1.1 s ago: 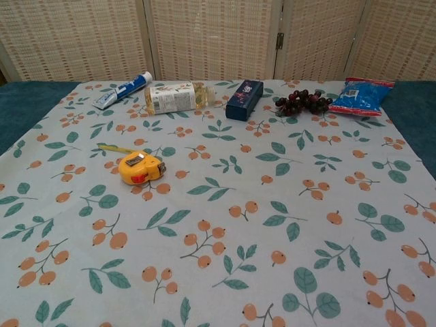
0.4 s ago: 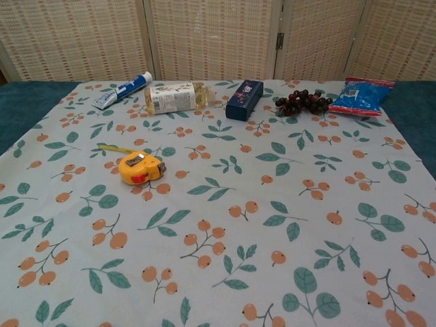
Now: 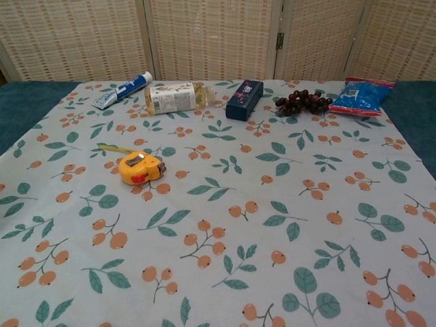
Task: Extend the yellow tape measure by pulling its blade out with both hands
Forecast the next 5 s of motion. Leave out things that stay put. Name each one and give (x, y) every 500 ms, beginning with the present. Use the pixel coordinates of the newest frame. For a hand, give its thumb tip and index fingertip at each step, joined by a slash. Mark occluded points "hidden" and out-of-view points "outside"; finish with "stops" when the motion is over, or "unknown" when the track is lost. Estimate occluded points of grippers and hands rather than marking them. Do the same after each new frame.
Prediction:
yellow tape measure: (141, 168) (141, 168) (141, 168) (141, 168) (144, 168) (151, 153) (173, 126) (194, 112) (209, 114) (212, 116) (212, 120)
left robot hand: outside (84, 157)/(123, 117) (112, 176)/(152, 146) (119, 181)/(153, 156) (125, 181)/(155, 156) (134, 169)/(160, 138) (155, 148)/(179, 108) (177, 136)/(199, 93) (192, 139)/(214, 94) (194, 141)/(218, 96) (194, 144)/(217, 100)
right robot hand: outside outside outside outside outside outside (335, 115)/(311, 73) (268, 122)/(253, 91) (249, 123)/(237, 93) (245, 126)/(235, 94) (246, 127)/(241, 101)

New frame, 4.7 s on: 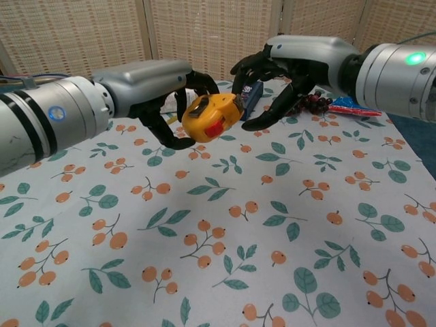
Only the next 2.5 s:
yellow tape measure: (212, 117) (211, 122) (212, 125) (209, 128) (191, 136) (178, 139)
left robot hand: (194, 142)/(218, 97) (194, 145)/(217, 102) (194, 148)/(216, 107) (190, 151)/(212, 110) (170, 157)/(189, 119) (146, 166)/(166, 130)
right robot hand: (244, 126)/(236, 95) (246, 128)/(244, 103) (247, 126)/(251, 110) (251, 119)/(260, 110) (274, 109)/(283, 101) (319, 80)/(332, 65)

